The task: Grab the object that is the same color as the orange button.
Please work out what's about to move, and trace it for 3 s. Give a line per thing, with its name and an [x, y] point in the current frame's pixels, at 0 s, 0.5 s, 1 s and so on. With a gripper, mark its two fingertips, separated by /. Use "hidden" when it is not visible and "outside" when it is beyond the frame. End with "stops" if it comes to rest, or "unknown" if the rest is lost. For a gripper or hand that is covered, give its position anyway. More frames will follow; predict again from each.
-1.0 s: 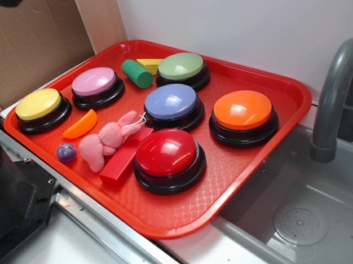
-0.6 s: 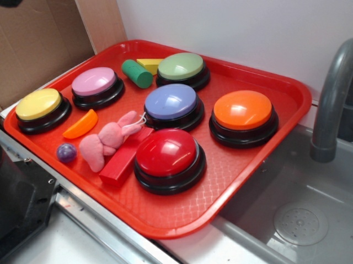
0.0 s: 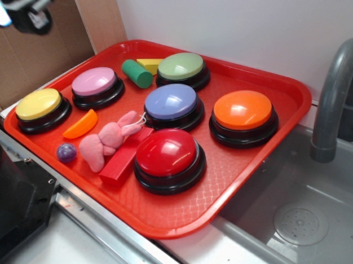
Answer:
orange wedge slice: [81, 125] [81, 125] [81, 125] [81, 125] [83, 127] [83, 122] [72, 103]
robot's right gripper: [12, 24]/[44, 28] [43, 66]/[79, 69] [55, 101]/[90, 99] [67, 123]/[103, 120] [79, 131]/[105, 129] [91, 129]/[111, 128] [82, 114]/[100, 115]

